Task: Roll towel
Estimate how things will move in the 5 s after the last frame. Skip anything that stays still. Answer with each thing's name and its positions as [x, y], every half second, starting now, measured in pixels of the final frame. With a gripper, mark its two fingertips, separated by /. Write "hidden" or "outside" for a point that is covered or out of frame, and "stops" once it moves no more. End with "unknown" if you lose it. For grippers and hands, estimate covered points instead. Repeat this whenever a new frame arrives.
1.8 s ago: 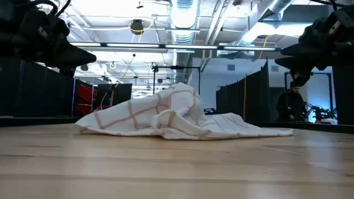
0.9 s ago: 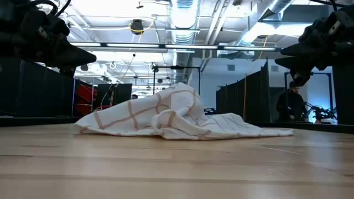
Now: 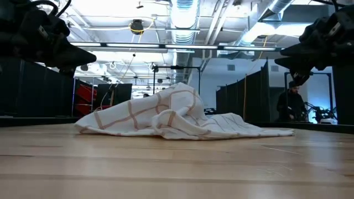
white checkered towel: [176, 116] [176, 116] [176, 116] [176, 116] [176, 116] [176, 116] [177, 116] [180, 109] [182, 99] [178, 101] [178, 102]
robot's left gripper: [95, 52]/[95, 52] [110, 7]/[110, 6] [168, 27]/[167, 20] [174, 84]/[171, 80] [177, 98]/[175, 95] [177, 105]/[175, 104] [159, 121]/[159, 122] [165, 54]/[165, 54] [155, 23]/[155, 23] [164, 34]/[164, 34] [167, 36]/[167, 36]
robot's right gripper: [279, 55]/[275, 62] [278, 53]/[274, 61] [278, 54]/[275, 63] [279, 54]/[276, 62] [280, 54]/[276, 62] [279, 55]/[276, 63] [279, 55]/[276, 64] [281, 38]/[276, 47] [256, 40]/[253, 46] [239, 77]/[237, 84] [224, 96]/[226, 102]

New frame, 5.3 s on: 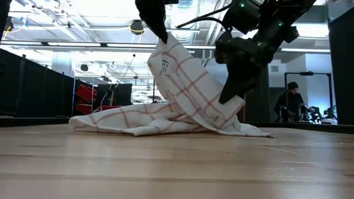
white checkered towel: [178, 102] [185, 96] [186, 93] [197, 96] [206, 101] [208, 103] [210, 103] [209, 103] [207, 99] [202, 84] [192, 71]
robot's left gripper: [166, 36]/[166, 36] [157, 38]/[157, 38] [164, 33]/[164, 33] [175, 25]/[175, 24] [181, 56]/[185, 52] [230, 85]/[231, 87] [243, 119]/[244, 122] [239, 124]/[239, 124] [220, 72]/[220, 72] outside outside
robot's right gripper: [220, 97]/[220, 97] [225, 38]/[225, 38] [225, 38]/[225, 38] [220, 44]/[220, 44] [224, 37]/[224, 37] [229, 41]/[229, 41] [230, 41]/[230, 41] [230, 42]/[230, 42] [230, 42]/[230, 42] [233, 38]/[233, 38] [238, 17]/[238, 17]

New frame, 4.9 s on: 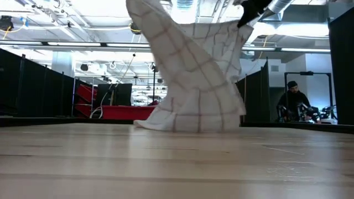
white checkered towel: [194, 73] [186, 63] [170, 64] [168, 65] [167, 66] [155, 79] [164, 105] [167, 93] [170, 120] [171, 142] [171, 143]
robot's left gripper: outside outside outside outside outside outside [63, 5]/[63, 5] outside outside [37, 66]/[38, 67] [37, 119]/[39, 121]
robot's right gripper: [238, 23]/[238, 23] [243, 11]/[243, 11] [251, 17]/[251, 17] [250, 19]/[250, 19] [259, 15]/[259, 15] [249, 49]/[249, 49] [272, 56]/[272, 56] [318, 60]/[318, 60] outside [292, 80]/[290, 81] [299, 110]/[295, 110]

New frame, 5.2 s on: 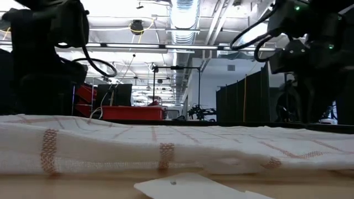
white checkered towel: [171, 143] [171, 143] [172, 144] [172, 147] [171, 149] [171, 150] [169, 150] [165, 150] stops
robot's left gripper: [34, 129]/[36, 131] [21, 126]/[24, 127] [32, 103]/[33, 101] [24, 113]/[23, 111] outside outside outside outside outside outside outside
robot's right gripper: [311, 124]/[305, 124] outside/[344, 146] [347, 120]/[337, 122] [291, 123]/[290, 124] [266, 129]/[266, 130] [247, 129]/[248, 129] [206, 123]/[206, 123] [227, 97]/[227, 98] [293, 123]/[291, 123] [293, 125]/[291, 125] [315, 131]/[312, 132]

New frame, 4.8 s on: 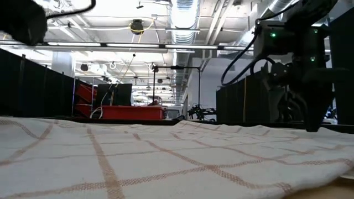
white checkered towel: [164, 150] [164, 150] [149, 144] [151, 149] [150, 149] [148, 148] [148, 148] [148, 148] [155, 146] [159, 140] [163, 138]
robot's left gripper: outside outside outside outside [0, 130]/outside [10, 34]/outside [155, 88]/[154, 88] [151, 123]/[151, 123] [129, 127]/[129, 127] [125, 98]/[125, 97] [86, 116]/[85, 114]
robot's right gripper: [315, 131]/[312, 131] [295, 140]/[295, 140] [244, 131]/[245, 132] [223, 114]/[224, 115] [250, 105]/[249, 107] [257, 127]/[256, 129] [226, 126]/[227, 129] [240, 141]/[240, 142] [277, 155]/[275, 155] [246, 88]/[246, 90] [241, 129]/[242, 129]

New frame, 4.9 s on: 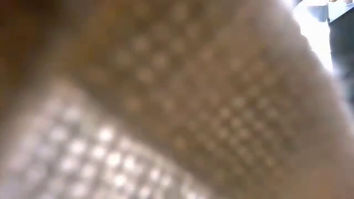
white checkered towel: [163, 138] [163, 138] [161, 149] [161, 149] [161, 149] [161, 149] [171, 151] stops
robot's left gripper: [98, 107]/[97, 105] [85, 120]/[84, 117] [99, 108]/[99, 103] [127, 95]/[128, 95] [129, 107]/[130, 107] [130, 121]/[130, 121] [124, 119]/[125, 118] [134, 82]/[134, 81] [91, 26]/[86, 20] outside outside
robot's right gripper: [241, 123]/[243, 123] [244, 131]/[245, 132] [245, 117]/[246, 117] [234, 68]/[233, 72] [216, 107]/[216, 112] [247, 145]/[244, 148] outside/[340, 183] [342, 109]/[331, 112] outside outside outside

